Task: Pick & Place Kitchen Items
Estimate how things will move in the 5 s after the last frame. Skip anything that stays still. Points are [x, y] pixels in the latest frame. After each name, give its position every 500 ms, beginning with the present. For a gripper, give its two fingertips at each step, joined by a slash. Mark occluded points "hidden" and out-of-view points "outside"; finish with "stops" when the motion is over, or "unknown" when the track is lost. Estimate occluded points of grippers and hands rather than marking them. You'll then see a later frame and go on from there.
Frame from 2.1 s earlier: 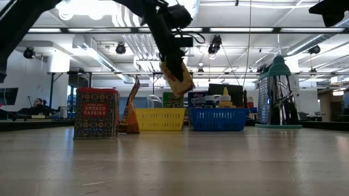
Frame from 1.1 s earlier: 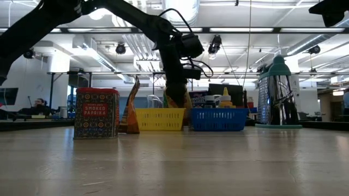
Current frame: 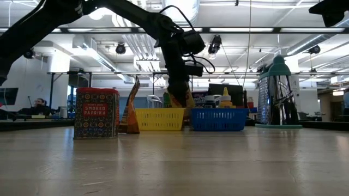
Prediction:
yellow Corn Pops cereal box: [183, 107] [183, 107] [184, 108] [191, 109] stops
robot's left gripper: [183, 98]/[182, 104] [183, 97]/[182, 103] [185, 95]/[184, 103] [187, 89]/[186, 98] [174, 62]/[175, 66] [148, 31]/[151, 27] [122, 38]/[123, 30] [136, 64]/[120, 66] [144, 75]/[121, 78] [145, 93]/[120, 97] [142, 101]/[124, 104]

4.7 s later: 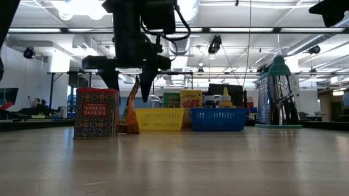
brown and orange snack pouch: [130, 108] [128, 108] [133, 107] [141, 91] [153, 79] [163, 78] [167, 92] [171, 105] [172, 108] stops
robot's left gripper: [144, 100]/[120, 103] [140, 101]/[126, 103] [132, 103]/[130, 103] [128, 95]/[128, 95] [158, 58]/[158, 58] [158, 81]/[158, 81] [163, 100]/[163, 100] [167, 105]/[166, 106] [169, 98]/[166, 99] [149, 63]/[147, 61] [132, 22]/[131, 16]

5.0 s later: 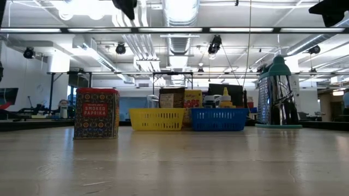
smoked paprika tin: [97, 113] [97, 113] [97, 113] [97, 113] [97, 113] [97, 113] [97, 113] [98, 113] [108, 105] [131, 86] [157, 71]
robot's left gripper: [132, 22]/[131, 16] [119, 20]/[116, 11] [99, 62]/[94, 57] [103, 81]/[97, 75] [108, 84]/[102, 78] [104, 99]/[97, 96] [103, 110]/[96, 108] [102, 112]/[97, 111] [109, 106]/[104, 104] [135, 86]/[131, 82] [158, 66]/[157, 63]

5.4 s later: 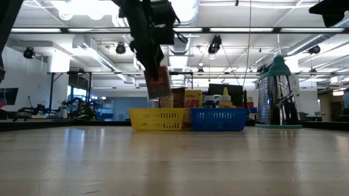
smoked paprika tin: [158, 83] [160, 93] [162, 104] [163, 111] [163, 111] stops
robot's left gripper: [158, 78]/[156, 77] [163, 98]/[159, 98] [166, 107]/[163, 107] [166, 104]/[162, 103] [168, 86]/[165, 84] [167, 86]/[165, 84] [170, 84]/[170, 84] [167, 94]/[167, 94] [173, 88]/[173, 88] [147, 37]/[147, 37] outside

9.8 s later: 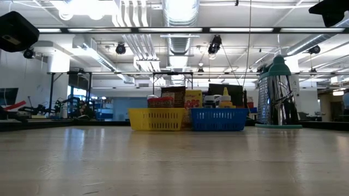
spice jar with purple label and black lid: hidden hidden [84, 81] [137, 71] [147, 76] [147, 93] [146, 108] stops
robot's left gripper: outside outside [104, 64]/[88, 58] [138, 60]/[138, 57] [146, 62]/[149, 59] [146, 80]/[149, 78] [146, 95]/[150, 94] [147, 99]/[151, 97] [148, 93]/[151, 90] [150, 49]/[152, 42] [149, 23]/[150, 16]

